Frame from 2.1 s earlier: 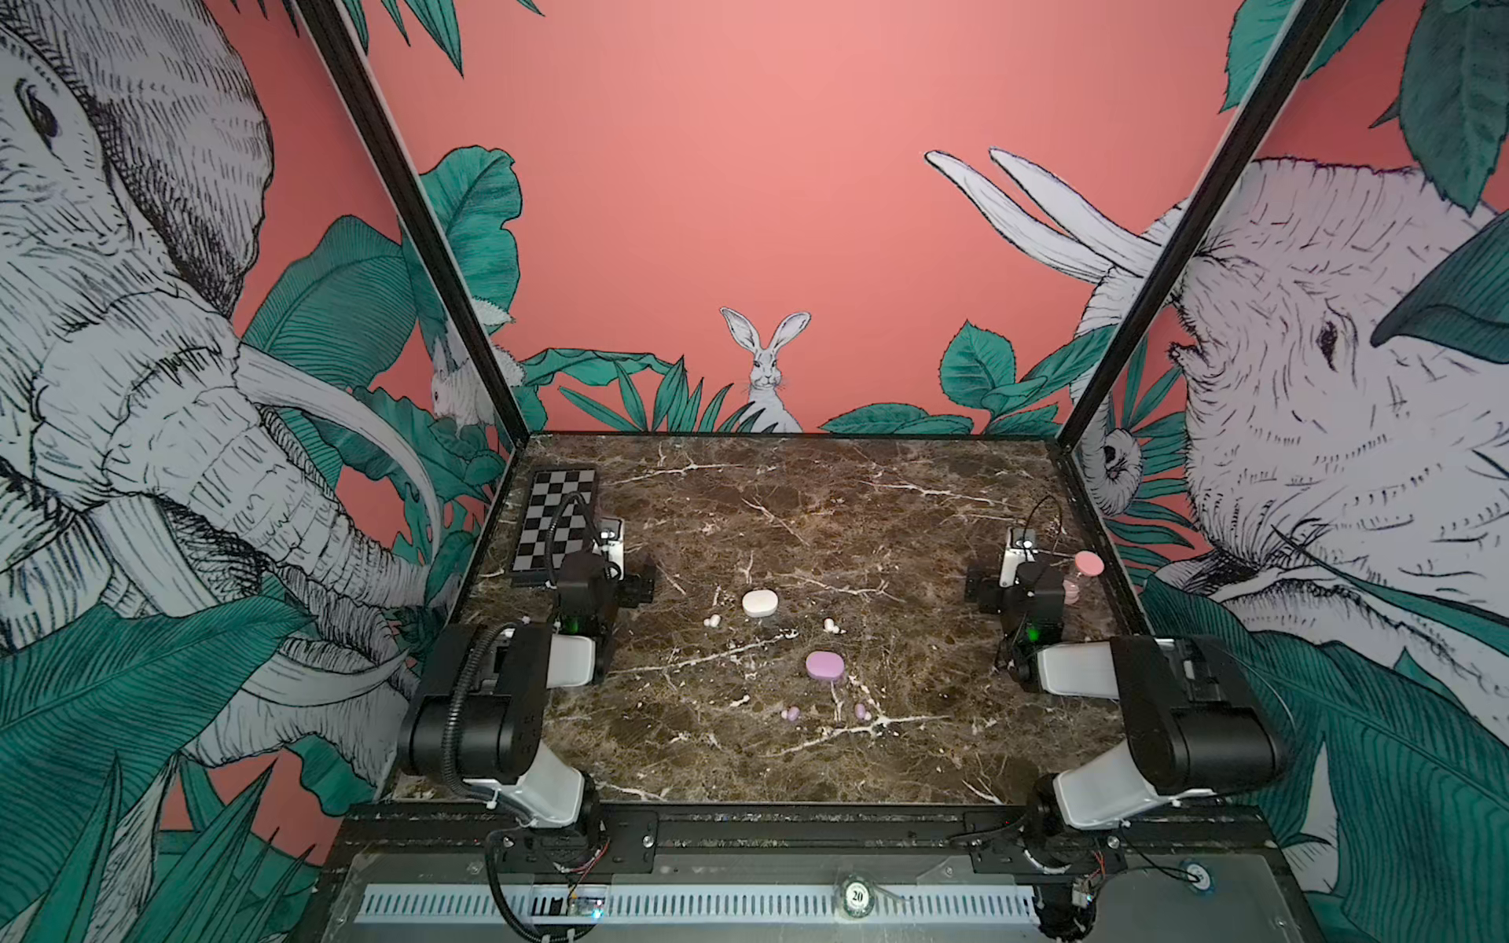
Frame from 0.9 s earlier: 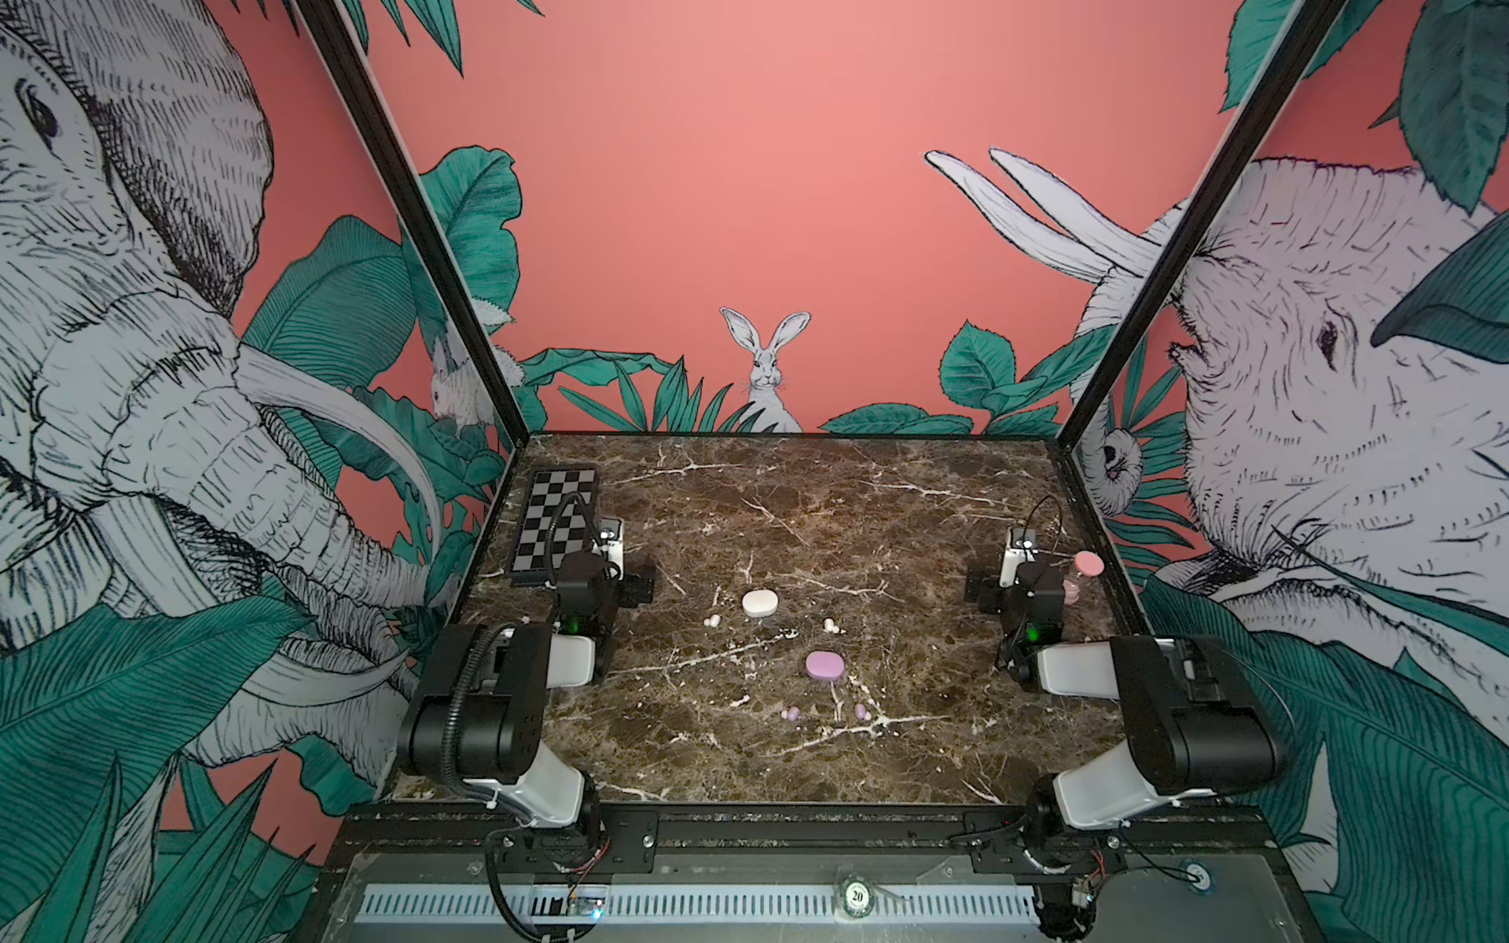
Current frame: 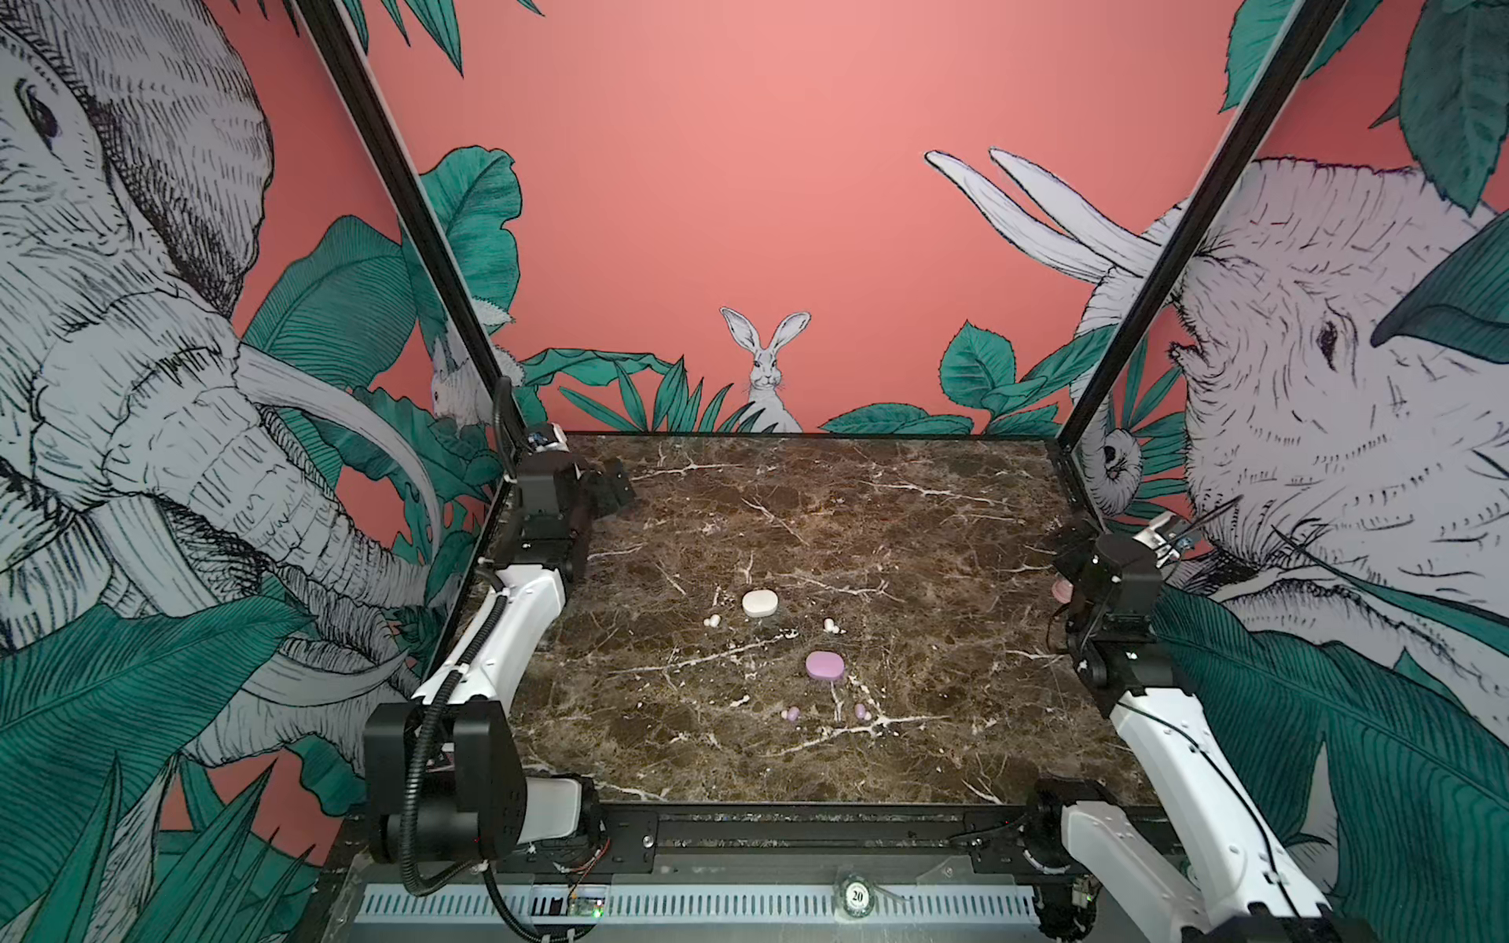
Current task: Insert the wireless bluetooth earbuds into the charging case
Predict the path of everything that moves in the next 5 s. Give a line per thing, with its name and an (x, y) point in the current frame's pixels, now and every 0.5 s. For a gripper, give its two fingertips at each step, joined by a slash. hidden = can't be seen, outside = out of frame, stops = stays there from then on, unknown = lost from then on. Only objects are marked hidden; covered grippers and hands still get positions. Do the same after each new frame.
left gripper: (573, 481)/(620, 462) (579, 526)/(629, 513) (585, 572)/(639, 565) (591, 610)/(647, 608) (602, 618)/(656, 615) (614, 620)/(668, 616) (618, 620)/(672, 618) (620, 620)/(675, 618) (622, 620)/(676, 618) (624, 620)/(679, 618) (643, 616)/(694, 614)
right gripper: (1052, 538)/(1099, 547) (952, 554)/(1004, 559) (853, 570)/(910, 571) (765, 584)/(827, 581) (731, 593)/(793, 588) (734, 606)/(785, 602) (736, 608)/(782, 604) (738, 608)/(780, 606) (740, 608)/(778, 606) (740, 608)/(778, 606) (754, 605)/(791, 603)

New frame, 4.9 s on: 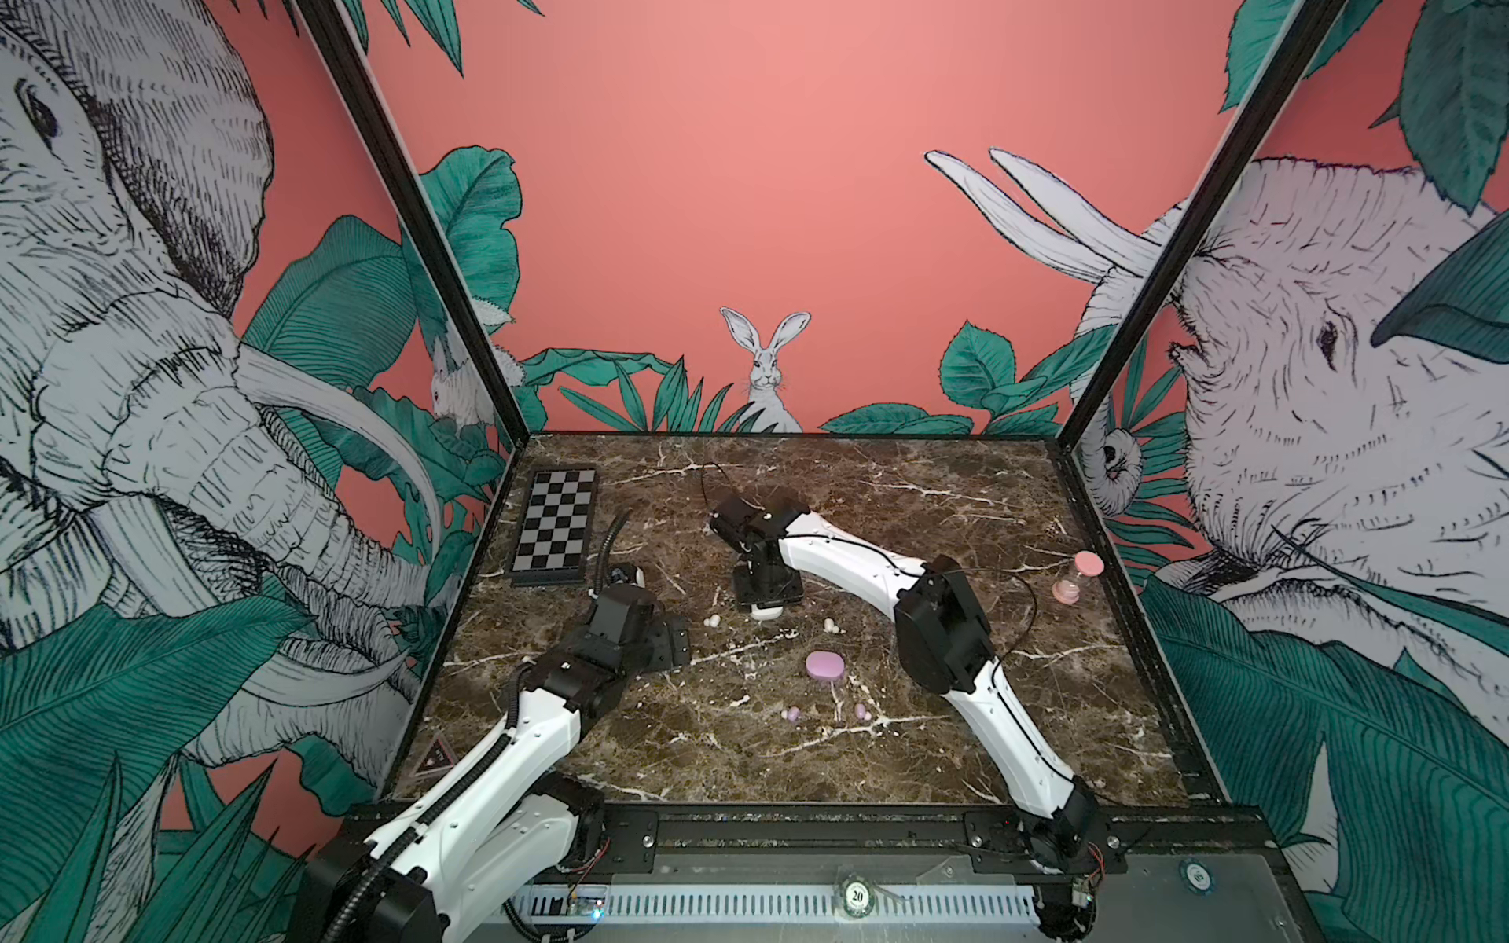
white charging case: (766, 606) (795, 580) hidden hidden hidden hidden hidden hidden hidden hidden hidden
left gripper: (634, 622)/(686, 620) (677, 589)/(724, 592) (719, 596)/(759, 627) (764, 587)/(785, 625) (773, 580)/(795, 613) stops
right gripper: (747, 611)/(785, 608) (780, 585)/(814, 582) (788, 575)/(804, 561) (780, 592)/(788, 571) (778, 596)/(780, 575) (776, 600)/(777, 579) stops

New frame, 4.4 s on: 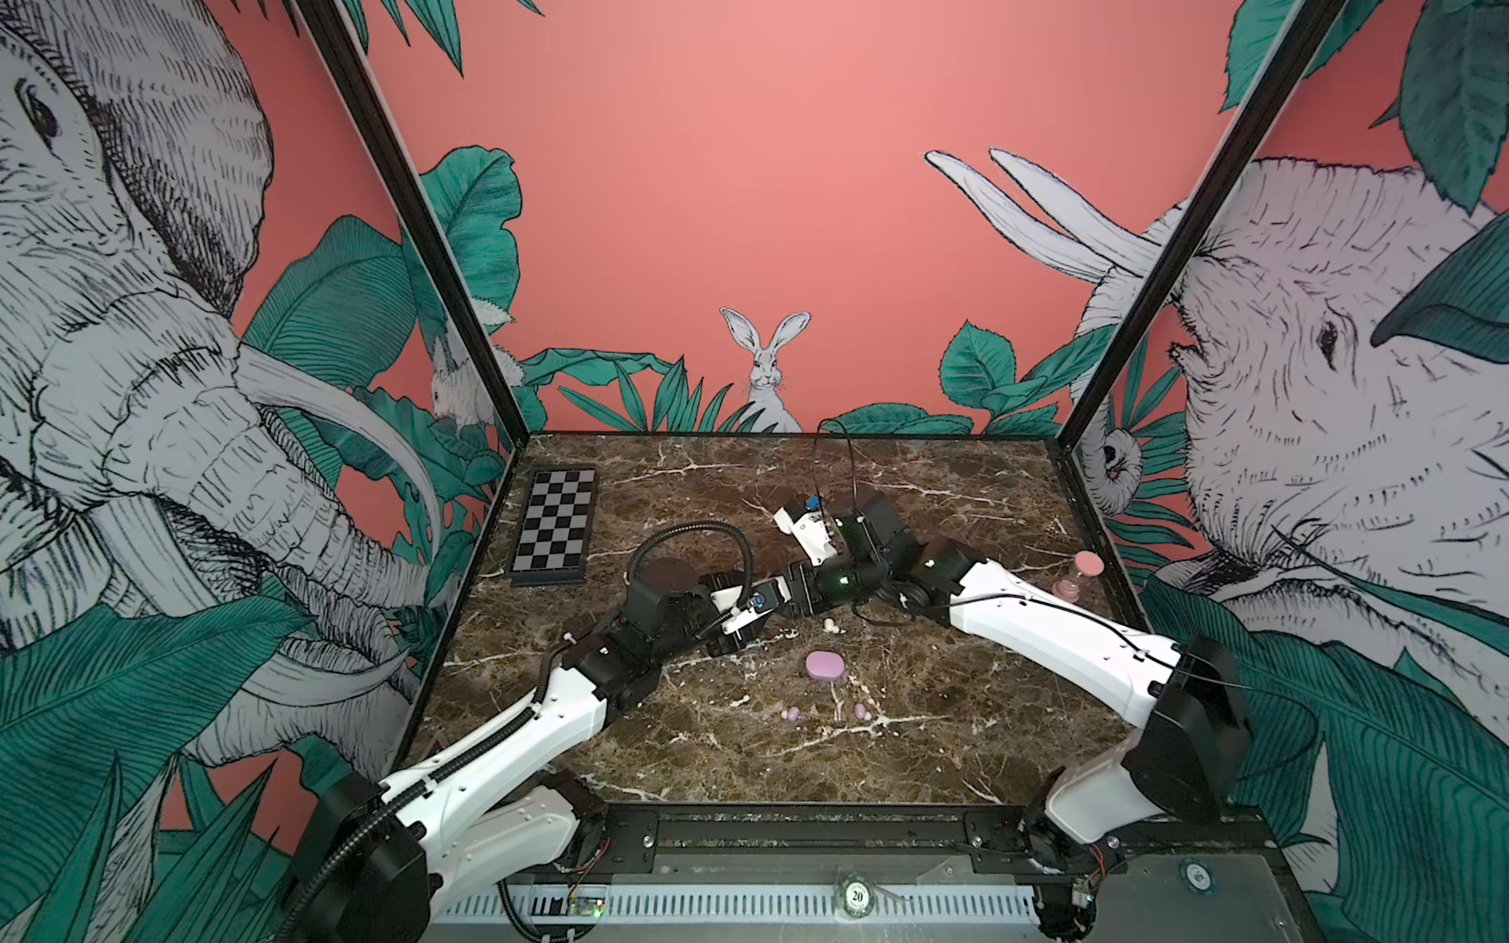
left gripper: (783, 580)/(797, 601) (781, 580)/(795, 601) (780, 580)/(794, 601) (778, 580)/(792, 601) (756, 609)/(771, 631) (758, 623)/(771, 646) (766, 633)/(776, 658) (767, 637)/(777, 661) stops
right gripper: (776, 606)/(776, 580) (778, 608)/(777, 577) (781, 611)/(777, 574) (783, 613)/(778, 571) (793, 621)/(790, 590) (789, 639)/(789, 609) (783, 659)/(785, 627) (778, 663)/(780, 634) (776, 654)/(779, 631) (781, 642)/(786, 622) (781, 639)/(788, 619)

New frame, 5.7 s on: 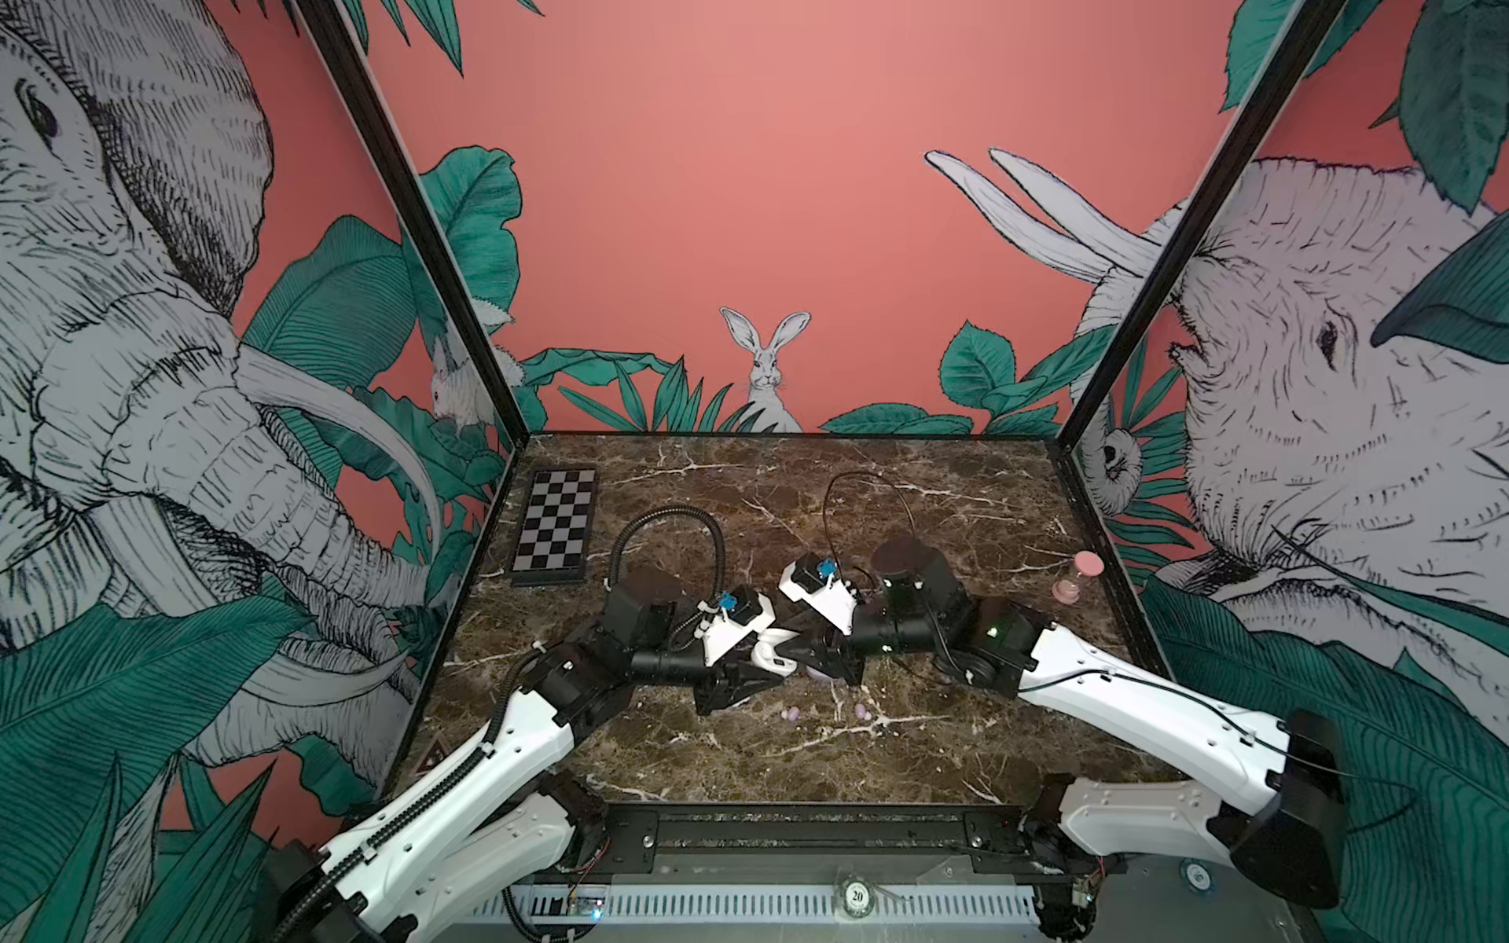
white charging case: (773, 651) (774, 658) (777, 659) (777, 653) (772, 629) (767, 609) (761, 603) stops
left gripper: (771, 648)/(780, 679) (772, 654)/(784, 686) (773, 655)/(785, 688) (764, 650)/(779, 682) (718, 624)/(747, 652) (678, 602)/(719, 625) (661, 595)/(705, 612) (644, 587)/(691, 599) stops
right gripper: (776, 648)/(780, 625) (777, 645)/(782, 625) (780, 642)/(785, 625) (781, 637)/(789, 622) (774, 630)/(784, 609) (767, 623)/(779, 598) (761, 617)/(773, 594) stops

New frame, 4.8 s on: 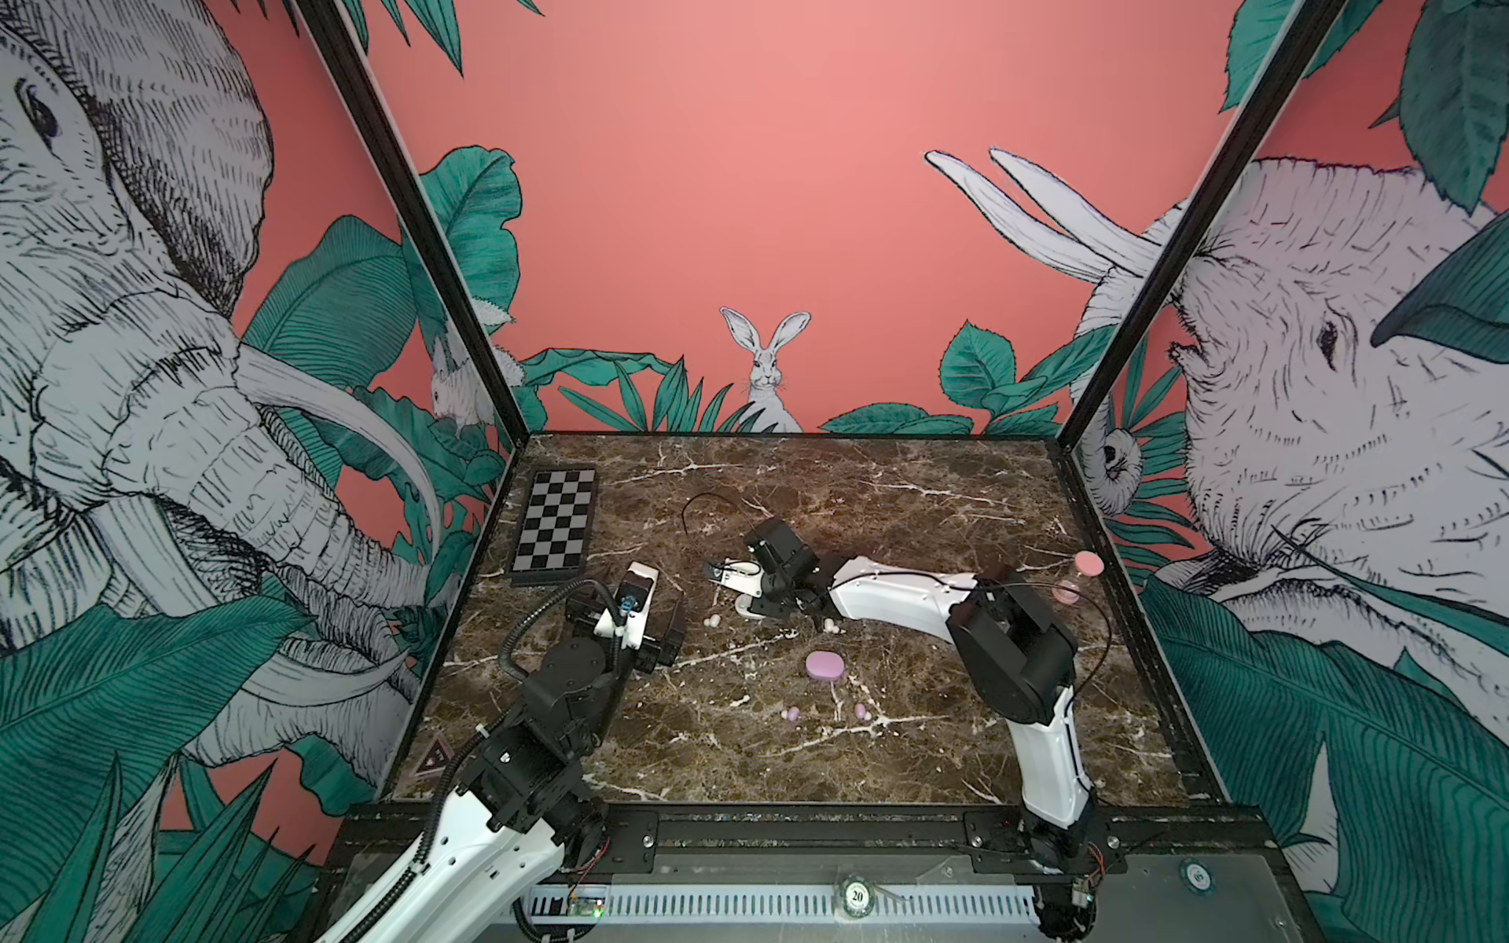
left gripper: (637, 585)/(684, 594) (637, 585)/(684, 594) (637, 585)/(684, 594) (638, 587)/(686, 596) (640, 588)/(688, 596) (667, 606)/(713, 618) (676, 616)/(720, 633) (692, 627)/(732, 648) (707, 632)/(745, 654) stops
right gripper: (750, 613)/(762, 592) (750, 615)/(762, 590) (748, 612)/(763, 584) (747, 588)/(771, 563) (803, 597)/(819, 568) (831, 622)/(831, 589) (816, 631)/(821, 598) (808, 635)/(824, 608) (807, 631)/(835, 616) stops

